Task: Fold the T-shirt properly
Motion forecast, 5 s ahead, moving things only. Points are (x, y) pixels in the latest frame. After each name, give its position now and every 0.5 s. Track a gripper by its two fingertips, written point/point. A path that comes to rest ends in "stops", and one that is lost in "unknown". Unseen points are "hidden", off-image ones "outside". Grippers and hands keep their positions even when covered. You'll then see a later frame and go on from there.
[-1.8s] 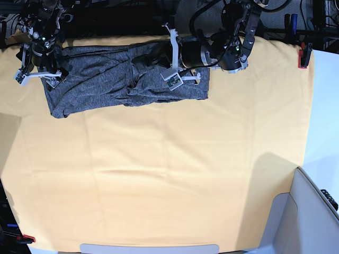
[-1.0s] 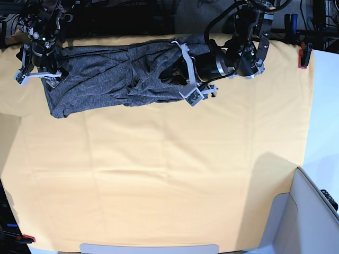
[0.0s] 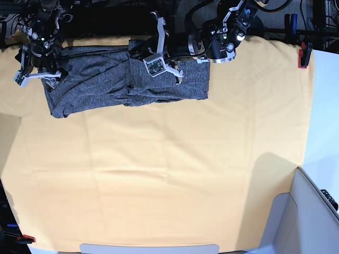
dark grey T-shirt: (126, 76) (126, 76) (126, 76) (126, 76) (127, 75) (135, 74) (144, 73) (153, 73) (162, 72) (170, 72) (172, 72)
robot's left gripper: (133, 52)/(133, 51) (137, 51)/(137, 50) (139, 51)/(139, 50) (139, 51)/(139, 50) (139, 51)/(139, 50) (139, 51)/(139, 50) (151, 65)/(151, 64) (179, 85)/(179, 85) (189, 91)/(188, 90) (208, 102)/(207, 102) (238, 112)/(237, 112)
robot's right gripper: (54, 88)/(36, 73) (49, 97)/(31, 88) (54, 97)/(37, 89) (66, 87)/(48, 81) (83, 92)/(63, 88) (81, 89)/(70, 87) (91, 85)/(89, 85) (135, 90)/(133, 90) (177, 83)/(176, 84) (183, 83)/(181, 84) (192, 79)/(191, 80)

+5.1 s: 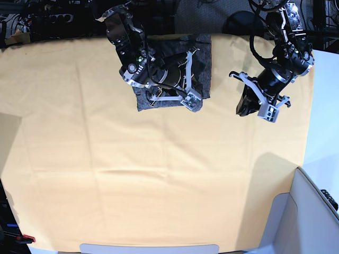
robot's left gripper: (238, 112)/(237, 112) (238, 112)/(238, 112) (240, 113)/(239, 112) (250, 112)/(249, 112) stops
robot's right gripper: (192, 79)/(190, 81) (201, 72)/(191, 85) (220, 64)/(212, 80) (161, 109)/(161, 110) (131, 99)/(130, 99) (153, 82)/(152, 82) (192, 63)/(191, 64) (162, 106)/(162, 107) (154, 85)/(153, 85) (185, 65)/(184, 65) (193, 63)/(193, 64)

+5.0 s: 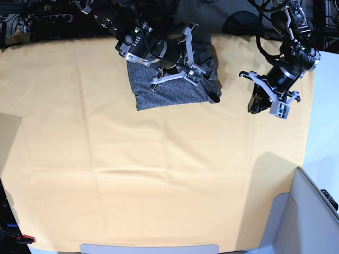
robot's left gripper: (250, 110)/(249, 110) (250, 110)/(249, 110) (249, 109)/(248, 109) (249, 109)/(248, 109) (249, 109)/(248, 109) (249, 109)/(248, 109) (249, 109)/(248, 109) (249, 109)/(248, 109) (250, 107)/(249, 107) (259, 90)/(252, 87) (259, 76)/(249, 72)
robot's right gripper: (193, 63)/(193, 64) (180, 97)/(180, 97) (188, 74)/(188, 74) (202, 68)/(202, 69) (178, 79)/(177, 79) (192, 60)/(192, 61) (196, 56)/(196, 56) (212, 56)/(212, 56) (190, 102)/(190, 102) (140, 113)/(128, 116) (148, 95)/(138, 99)

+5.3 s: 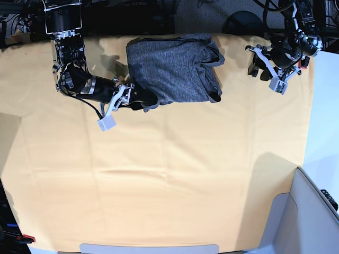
dark grey T-shirt: (173, 70) (173, 70) (173, 70) (173, 70) (173, 70) (173, 70) (173, 70) (172, 70) (171, 73) (170, 81) (167, 86)
robot's left gripper: (259, 76)/(249, 72) (259, 76)/(249, 71) (245, 59)/(236, 53) (238, 59)/(228, 51) (226, 59)/(217, 49) (221, 55)/(213, 46) (207, 49)/(200, 41) (205, 50)/(198, 42) (199, 53)/(198, 51) (206, 81)/(205, 79) (196, 94)/(194, 93)
robot's right gripper: (155, 101)/(146, 104) (159, 102)/(152, 103) (155, 101)/(152, 102) (156, 102)/(153, 103) (156, 102)/(152, 102) (156, 102)/(152, 102) (156, 101)/(152, 102) (156, 101)/(152, 101) (154, 101)/(153, 101) (143, 98)/(142, 98) (141, 88)/(140, 88)

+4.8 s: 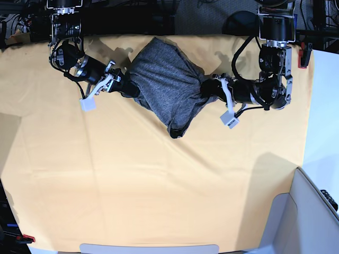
dark grey T-shirt: (167, 85) (165, 89) (161, 90) (159, 92) (160, 95) (162, 99) (163, 101) (167, 104) (169, 104) (169, 101) (172, 102)
robot's left gripper: (202, 89)/(201, 88) (190, 102)/(188, 101) (182, 111)/(181, 110) (178, 116)/(176, 115) (182, 121)/(180, 119) (184, 122)/(181, 120) (197, 129)/(192, 126) (209, 138)/(204, 135) (222, 137)/(217, 134) (206, 126)/(201, 123) (223, 124)/(217, 120)
robot's right gripper: (138, 91)/(137, 91) (143, 81)/(142, 81) (141, 75)/(140, 75) (143, 72)/(142, 72) (149, 76)/(148, 76) (154, 79)/(144, 78) (145, 88)/(135, 87) (111, 100)/(102, 97) (116, 118)/(105, 116) (121, 109)/(110, 107) (156, 117)/(145, 118)

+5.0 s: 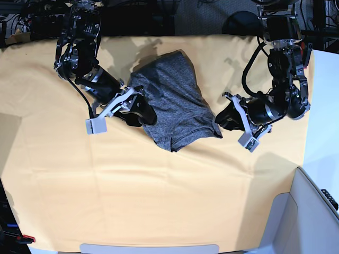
dark grey T-shirt: (172, 102) (172, 102) (172, 101) (173, 100) (173, 100) (172, 97) (171, 96) (171, 96) (174, 93) (177, 88) (179, 83)
robot's left gripper: (223, 124)/(217, 120) (220, 105)/(218, 104) (222, 99)/(220, 97) (222, 94)/(220, 92) (221, 90)/(220, 89) (222, 91)/(220, 90) (229, 79)/(225, 76) (228, 75)/(224, 72) (231, 73)/(227, 70) (238, 71)/(234, 68) (239, 70)/(235, 67)
robot's right gripper: (156, 117)/(145, 118) (173, 107)/(172, 107) (146, 86)/(146, 86) (146, 106)/(146, 106) (165, 87)/(164, 87) (151, 70)/(151, 70) (118, 98)/(118, 98) (113, 99)/(112, 99) (130, 81)/(129, 81) (145, 61)/(145, 62) (146, 52)/(145, 52)

